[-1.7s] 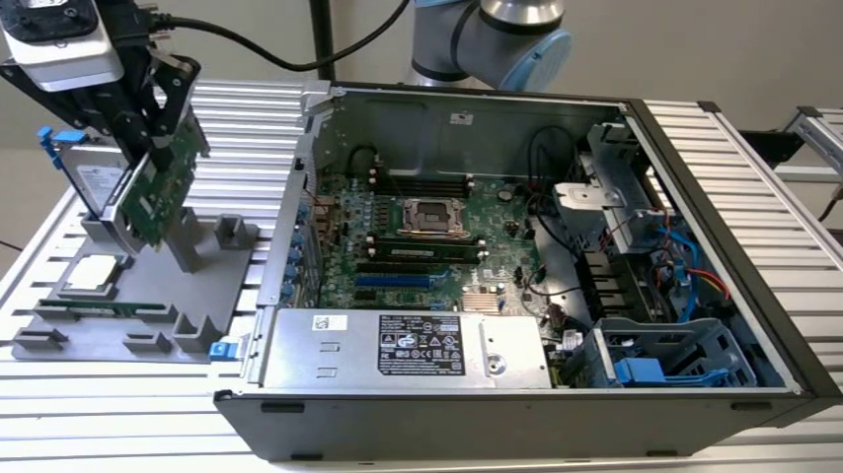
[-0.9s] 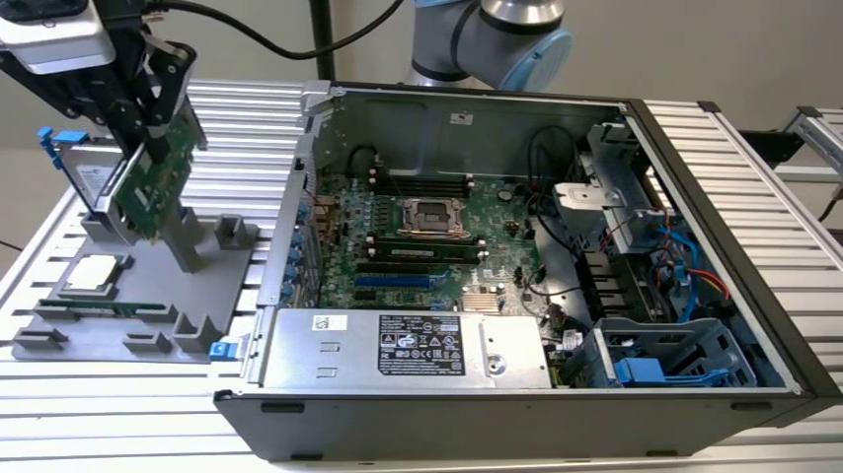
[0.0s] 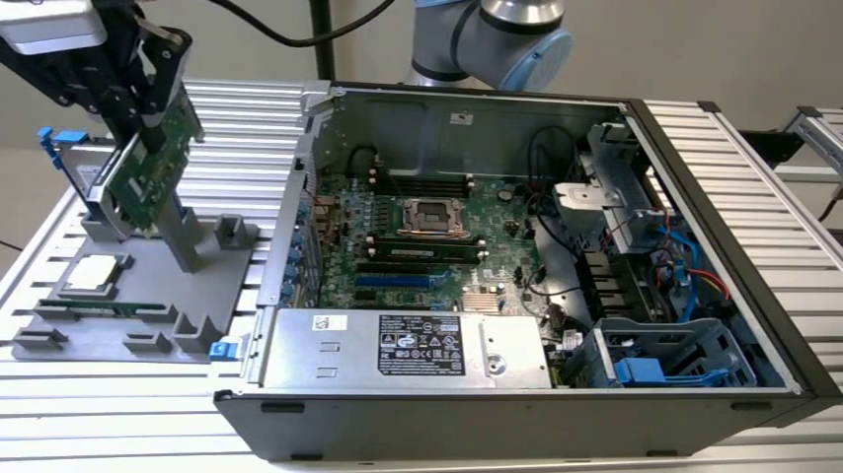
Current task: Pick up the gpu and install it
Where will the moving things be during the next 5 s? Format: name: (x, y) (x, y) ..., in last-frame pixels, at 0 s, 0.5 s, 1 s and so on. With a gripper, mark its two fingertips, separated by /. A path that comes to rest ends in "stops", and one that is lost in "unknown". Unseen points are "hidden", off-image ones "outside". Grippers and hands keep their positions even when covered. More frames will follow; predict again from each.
green graphics card: (146, 164) (145, 163) (145, 163) (145, 163) (149, 163) (154, 163) (161, 163) (167, 163) (173, 164) (179, 164) (186, 164)
gripper: (143, 146)/(143, 146) (142, 142)/(142, 142) (141, 142)/(141, 142) (141, 141)/(141, 141) (145, 141)/(145, 141) (153, 142)/(153, 142) (160, 142)/(160, 142) (166, 142)/(166, 142) (172, 142)/(172, 142) (178, 142)/(178, 142) (185, 142)/(185, 142)

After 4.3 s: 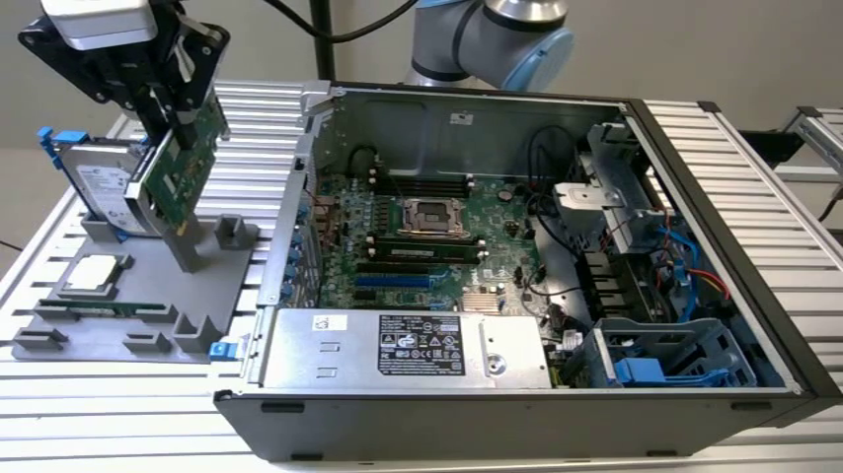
green graphics card: (177, 164) (183, 164) (190, 165) (198, 166) (205, 166) (213, 167) (221, 167) (227, 167) (232, 167) (237, 167) (245, 167)
gripper: (175, 142)/(175, 142) (182, 142)/(182, 142) (189, 143)/(189, 143) (197, 143)/(197, 143) (204, 143)/(204, 143) (213, 143)/(213, 143) (221, 143)/(221, 143) (227, 143)/(227, 143) (231, 142)/(231, 142) (235, 142)/(235, 142) (244, 142)/(244, 142)

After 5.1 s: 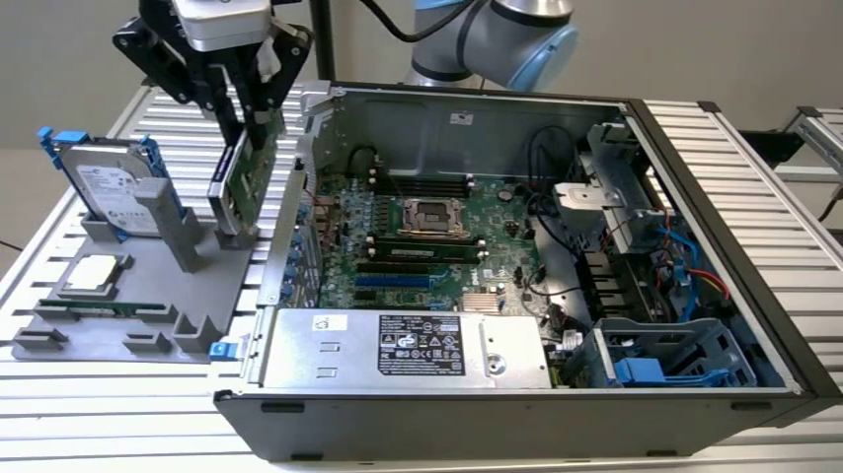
green graphics card: (246, 167) (255, 167) (263, 166) (271, 166) (279, 166) (286, 166) (292, 166) (299, 166) (307, 166) (314, 166) (321, 166)
gripper: (246, 142)/(246, 142) (254, 142)/(254, 142) (263, 142)/(263, 142) (272, 142)/(272, 142) (280, 143)/(280, 143) (289, 143)/(289, 143) (296, 143)/(296, 143) (304, 143)/(304, 143) (312, 143)/(312, 143) (319, 144)/(319, 144) (327, 144)/(327, 144)

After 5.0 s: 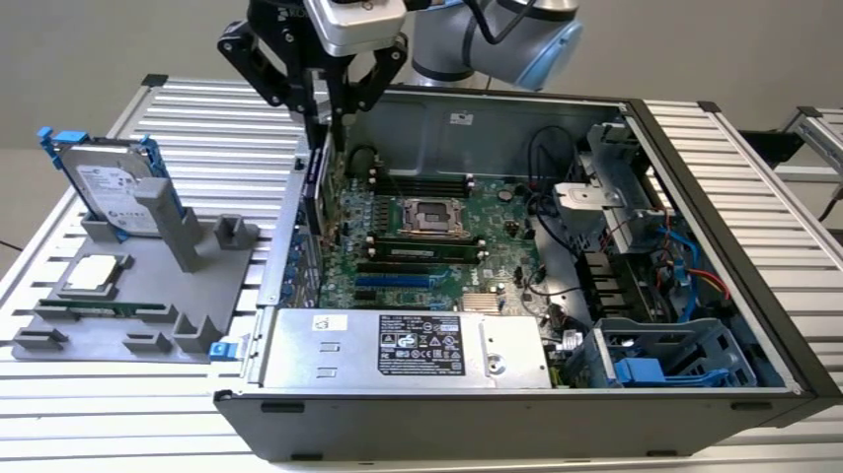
green graphics card: (321, 166) (329, 166) (336, 166) (344, 166) (353, 166) (362, 166) (370, 166) (379, 166) (391, 166) (402, 166) (414, 166)
gripper: (327, 144)/(327, 144) (334, 144)/(334, 144) (342, 144)/(342, 144) (349, 144)/(349, 144) (356, 145)/(356, 145) (364, 145)/(364, 145) (372, 145)/(372, 145) (381, 145)/(381, 145) (392, 145)/(392, 145) (402, 145)/(402, 145) (412, 146)/(412, 146)

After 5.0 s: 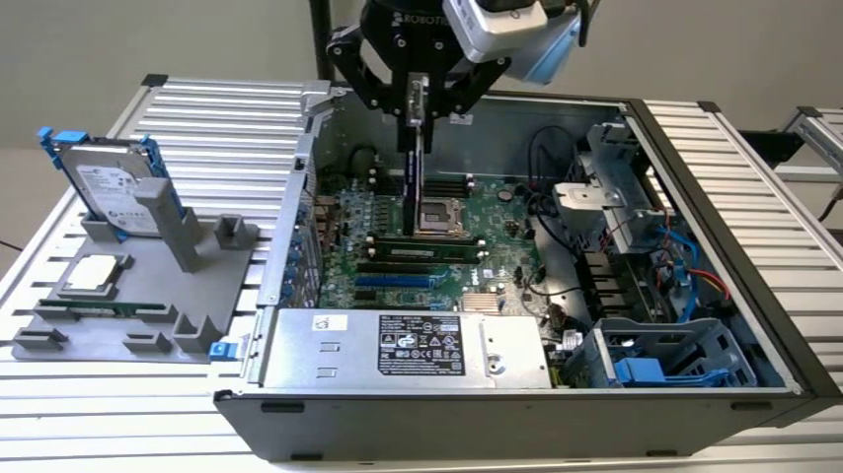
green graphics card: (414, 166) (425, 166) (437, 166) (449, 167) stops
gripper: (412, 146)/(412, 146) (424, 146)/(424, 146) (435, 146)/(435, 146) (446, 147)/(446, 147) stops

